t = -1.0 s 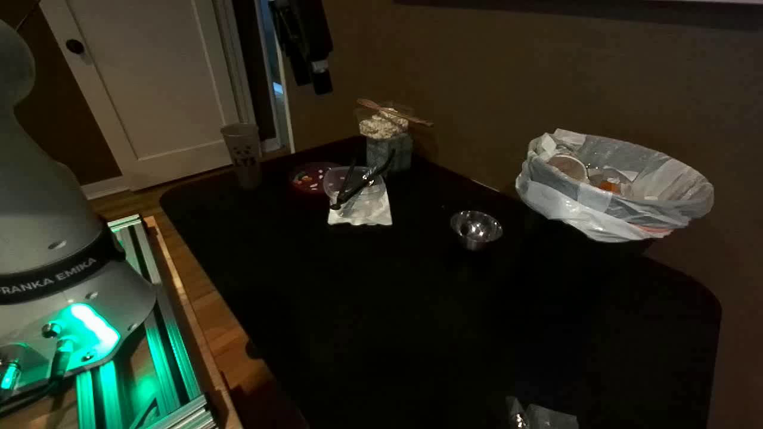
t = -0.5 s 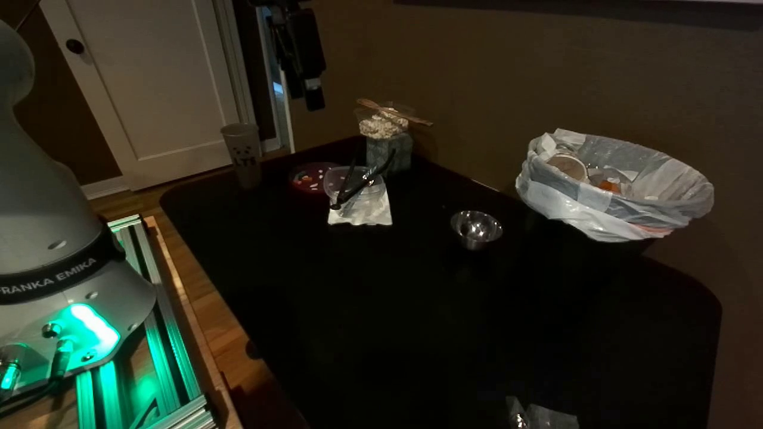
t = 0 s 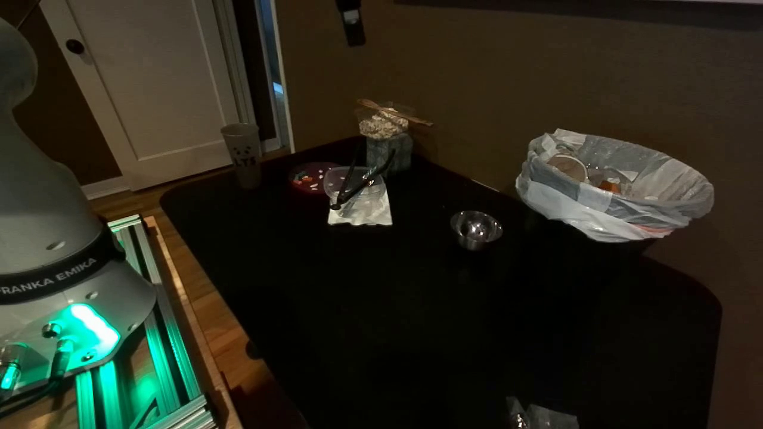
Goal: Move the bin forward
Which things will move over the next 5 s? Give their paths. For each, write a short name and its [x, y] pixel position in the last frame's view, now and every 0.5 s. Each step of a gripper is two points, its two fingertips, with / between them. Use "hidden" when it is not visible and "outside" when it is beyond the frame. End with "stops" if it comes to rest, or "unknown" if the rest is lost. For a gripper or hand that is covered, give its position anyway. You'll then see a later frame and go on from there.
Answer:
black bin with white liner: [603, 210] [603, 210] [603, 210] [603, 210] [603, 210] [603, 210] [603, 210] [604, 210] [608, 209] [624, 205] [629, 212]
gripper: [359, 46]/[355, 37] outside outside [518, 54]/[541, 40] [541, 109]/[573, 94] [532, 128]/[564, 114] [531, 178]/[562, 162] [543, 186]/[569, 174] [555, 192]/[561, 189] [571, 183]/[574, 181] [560, 186]/[564, 184]

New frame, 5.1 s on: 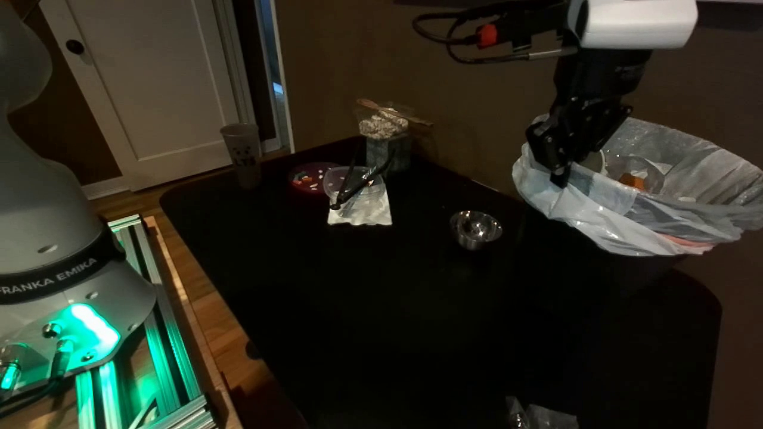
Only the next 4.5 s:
black bin with white liner: [629, 213] [601, 236] [556, 274] [495, 277] [498, 255] [493, 253] [469, 259] [465, 261] stops
gripper: [557, 186]/[560, 184] [509, 223]/[513, 220] [450, 263]/[455, 260] [392, 270]/[397, 268] [399, 244]/[403, 242] [400, 236]/[404, 234] [378, 240]/[383, 238] [364, 248]/[399, 232] [374, 185]/[436, 139] [370, 114]/[406, 72]

